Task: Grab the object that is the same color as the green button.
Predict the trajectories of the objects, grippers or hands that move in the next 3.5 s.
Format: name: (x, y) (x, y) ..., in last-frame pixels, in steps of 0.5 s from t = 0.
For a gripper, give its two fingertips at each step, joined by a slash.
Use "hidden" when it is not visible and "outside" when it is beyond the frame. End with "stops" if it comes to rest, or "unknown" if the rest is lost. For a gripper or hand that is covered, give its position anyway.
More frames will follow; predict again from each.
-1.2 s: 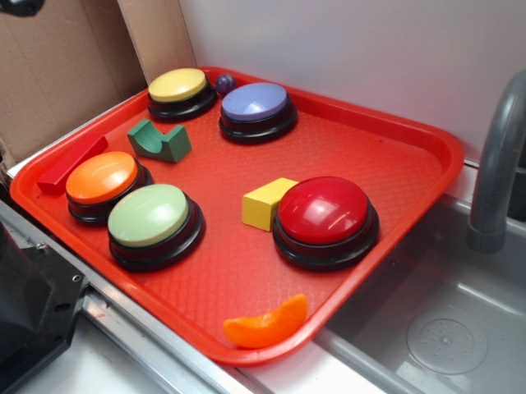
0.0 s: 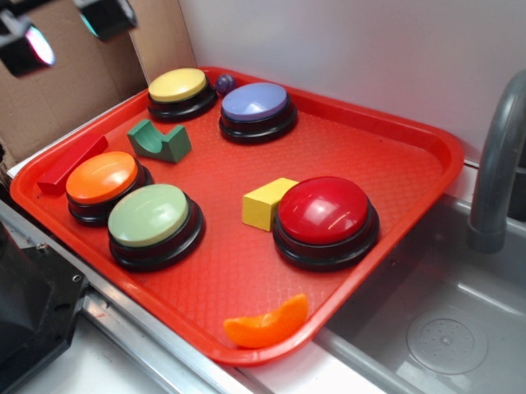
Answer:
green arch block: (159, 141) (159, 141) (159, 141) (158, 142) (157, 142) (156, 143) (153, 127) (156, 85)
robot's right gripper: (59, 75)/(123, 45) (111, 122)/(158, 86) (130, 137)/(171, 105) (132, 145)/(173, 114) (135, 150)/(176, 120) (143, 148)/(177, 126) (143, 144)/(178, 123) (152, 83)/(195, 68)

